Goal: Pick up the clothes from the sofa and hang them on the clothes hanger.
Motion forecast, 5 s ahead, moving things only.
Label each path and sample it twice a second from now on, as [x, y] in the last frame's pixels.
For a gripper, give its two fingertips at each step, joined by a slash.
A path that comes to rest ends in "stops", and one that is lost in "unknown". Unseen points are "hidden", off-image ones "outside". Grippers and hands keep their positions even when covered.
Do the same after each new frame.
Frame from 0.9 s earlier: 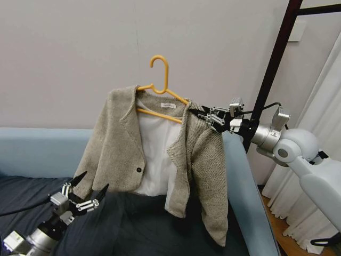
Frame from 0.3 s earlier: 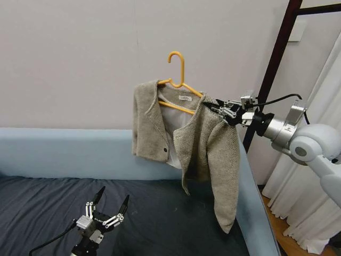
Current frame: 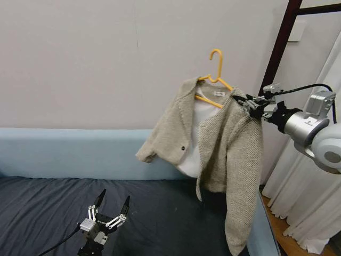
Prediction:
beige knit jacket: [214, 145] [259, 125] [289, 113] [293, 113] [311, 122] [307, 123] [300, 107] [290, 98] [280, 98] [275, 100] [270, 101]
yellow plastic hanger: [214, 87] [269, 60] [311, 45] [322, 45] [333, 47] [332, 46] [323, 36] [312, 32] [303, 34] [298, 37] [294, 41]
robot's left gripper: [106, 191]/[127, 197] [107, 191]/[128, 197] [96, 191]/[118, 195] [93, 192]/[116, 196] [97, 192]/[119, 195] [93, 192]/[116, 196] [93, 193]/[116, 197] [97, 194]/[119, 197] [94, 195]/[116, 198] stops
robot's right gripper: [240, 94]/[237, 95] [294, 69]/[291, 69] [333, 54]/[329, 54] [338, 59]/[334, 59] outside [335, 61]/[331, 62] [319, 51]/[316, 52] [317, 37]/[313, 38] [308, 39]/[305, 39] [305, 45]/[302, 45] [293, 48]/[287, 48]

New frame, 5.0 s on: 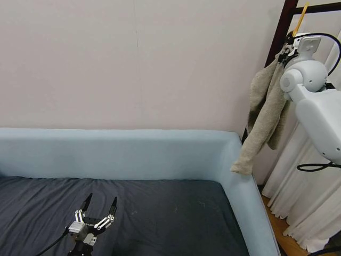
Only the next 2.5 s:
beige knit jacket: [271, 101] [268, 102] [272, 97] [273, 93] [273, 93] [275, 90]
robot's left gripper: [92, 195]/[114, 198] [92, 198]/[115, 201] [78, 200]/[102, 194] [69, 210]/[95, 202] [78, 210]/[102, 203] [82, 204]/[106, 199]
robot's right gripper: [293, 48]/[288, 48] [303, 38]/[282, 38] [246, 95]/[224, 99] [254, 160]/[232, 162] [258, 182]/[235, 182] [248, 181]/[226, 183]

